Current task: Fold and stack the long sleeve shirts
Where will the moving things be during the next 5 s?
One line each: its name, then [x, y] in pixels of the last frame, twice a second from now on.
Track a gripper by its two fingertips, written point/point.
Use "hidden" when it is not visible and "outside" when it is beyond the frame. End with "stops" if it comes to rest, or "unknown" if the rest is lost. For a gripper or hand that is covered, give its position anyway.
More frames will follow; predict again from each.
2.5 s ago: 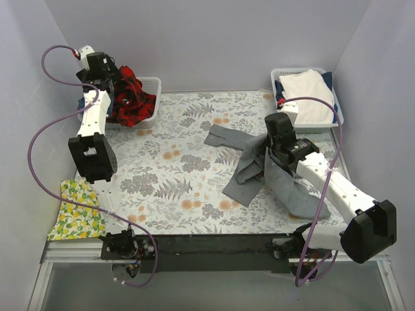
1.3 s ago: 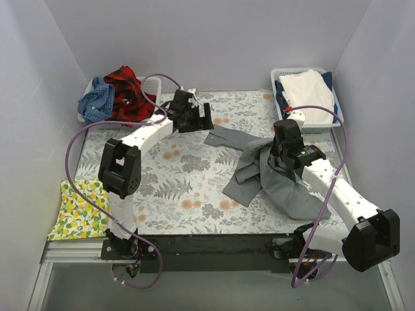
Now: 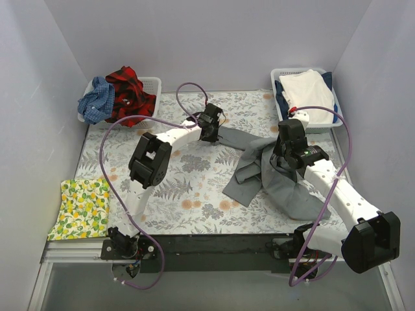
grey long sleeve shirt: [267, 172] [246, 154] [229, 136] [227, 120] [221, 106] [220, 126] [224, 140] [228, 143] [230, 144] [230, 144] [224, 142]
robot's left gripper: [210, 140]/[212, 140] [176, 124]/[178, 124] [132, 54]/[134, 53] [108, 42]/[109, 41] [71, 19]/[72, 18] [104, 35]/[105, 34] [183, 76]/[190, 74] [167, 112]/[183, 106] [179, 144]/[195, 137] [189, 137]/[192, 136] [181, 126]/[183, 126]
robot's right gripper: [281, 146]/[281, 146] [288, 145]/[288, 145] [285, 143]/[285, 143] [292, 116]/[292, 116] [271, 60]/[271, 60] [265, 122]/[265, 122] [269, 155]/[269, 155] [268, 155]/[268, 155] [268, 154]/[268, 154] [267, 154]/[267, 154] [264, 146]/[279, 148]

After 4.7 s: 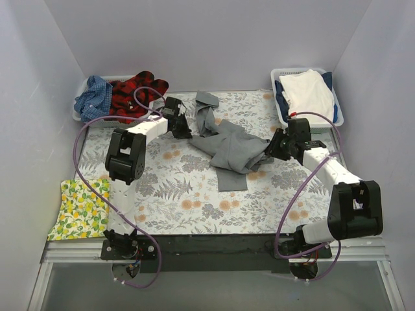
grey long sleeve shirt: [230, 144] [220, 140] [209, 136] [206, 134] [211, 139] [213, 141] [209, 140] [218, 130] [225, 111] [221, 95] [230, 98]
robot's left gripper: [190, 137]/[191, 136] [178, 111]/[179, 111] [177, 121]/[178, 120] [176, 127]/[177, 126] [175, 126]/[176, 126] [174, 127]/[176, 127] [173, 127]/[175, 126] [169, 113]/[170, 112] [149, 80]/[151, 79] [141, 53]/[142, 52] [127, 41]/[128, 40]
robot's right gripper: [265, 151]/[271, 154] [245, 158]/[259, 155] [214, 183]/[225, 177] [209, 176]/[216, 172] [225, 178]/[226, 178] [217, 189]/[227, 181] [225, 181]/[225, 181] [262, 101]/[262, 101] [318, 22]/[318, 22] outside outside

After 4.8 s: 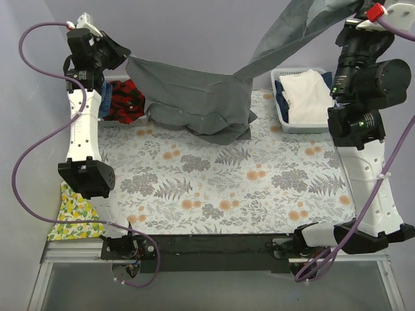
grey long sleeve shirt: [219, 93] [244, 104] [220, 119] [223, 100] [223, 109] [223, 130] [220, 138] [216, 146] [216, 146] stops
robot's left gripper: [128, 51]/[129, 50] [134, 36]/[135, 36] [151, 45]/[151, 44] [154, 31]/[155, 31] [156, 74]/[156, 74] [160, 165]/[161, 165] [138, 189]/[145, 179] [128, 162]/[139, 148] [152, 141]/[166, 131] [168, 140]/[182, 132] [164, 139]/[179, 132]
robot's right gripper: outside outside outside outside [350, 59]/[350, 59] [321, 163]/[321, 163] [343, 172]/[343, 172] [346, 168]/[359, 178] [312, 147]/[331, 156] [261, 164]/[273, 164] [266, 184]/[276, 185]

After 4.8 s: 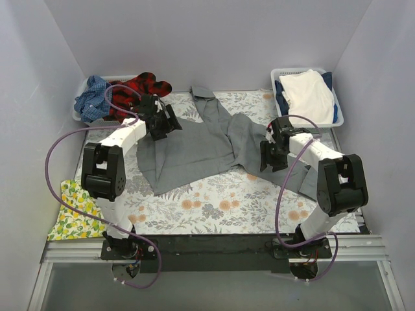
grey long sleeve shirt: [216, 146] [219, 152] [221, 156] [222, 158] [222, 159] [222, 159] [222, 159] [222, 159] [223, 160] [226, 164] [229, 172]
robot's left gripper: [167, 136]/[182, 128] [162, 138]/[177, 132] [161, 129]/[177, 123] [172, 130]/[188, 127] [165, 133]/[167, 132] [137, 133]/[142, 132] [166, 127]/[182, 124] [181, 133]/[195, 131] [169, 142]/[183, 141] [133, 146]/[145, 143] [137, 142]/[152, 138]
robot's right gripper: [261, 170]/[273, 170] [273, 193]/[282, 196] [287, 207]/[295, 212] [290, 205]/[297, 210] [301, 203]/[307, 208] [308, 203]/[313, 208] [305, 158]/[312, 162] [252, 136]/[260, 136] [245, 152]/[252, 152] [254, 171]/[261, 172] [261, 183]/[269, 183]

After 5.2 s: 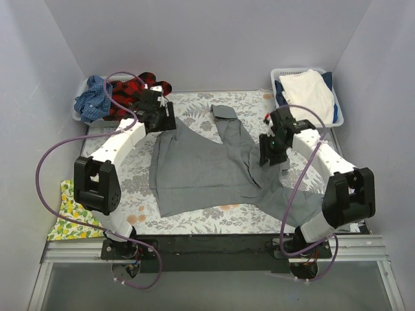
grey long sleeve shirt: [230, 175] [230, 175] [230, 175] [232, 165] [233, 160] [232, 161] [231, 161] [219, 155] [214, 154] stops
robot's left gripper: [157, 129]/[173, 126] [170, 147]/[185, 146] [171, 172]/[186, 171] [174, 182]/[178, 181] [174, 183]/[179, 182] [169, 171]/[183, 169] [171, 163]/[186, 160] [156, 147]/[169, 142] [155, 145]/[170, 140] [151, 145]/[168, 138] [151, 146]/[168, 139]
robot's right gripper: [261, 165]/[270, 165] [243, 141]/[256, 140] [248, 141]/[249, 141] [249, 120]/[249, 120] [254, 90]/[254, 90] [250, 103]/[267, 103] [267, 163]/[282, 163] [264, 186]/[277, 186] [266, 190]/[281, 189] [269, 194]/[288, 194] [272, 206]/[282, 207]

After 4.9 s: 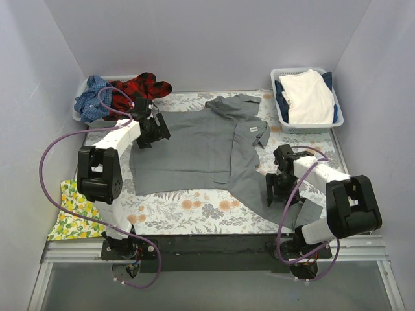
robot's left gripper: [151, 146]/[168, 138] [151, 147]/[168, 139] [151, 147]/[168, 140] [153, 154]/[170, 147] [148, 178]/[165, 168] [152, 204]/[164, 196] [156, 207]/[163, 202] [153, 213]/[166, 203] [150, 216]/[160, 209] [152, 213]/[160, 207] [151, 209]/[161, 201]
robot's right gripper: [269, 205]/[285, 206] [277, 206]/[277, 206] [294, 186]/[294, 186] [304, 180]/[304, 180] [297, 175]/[297, 175] [294, 168]/[294, 168] [293, 163]/[293, 163] [294, 157]/[294, 157] stops

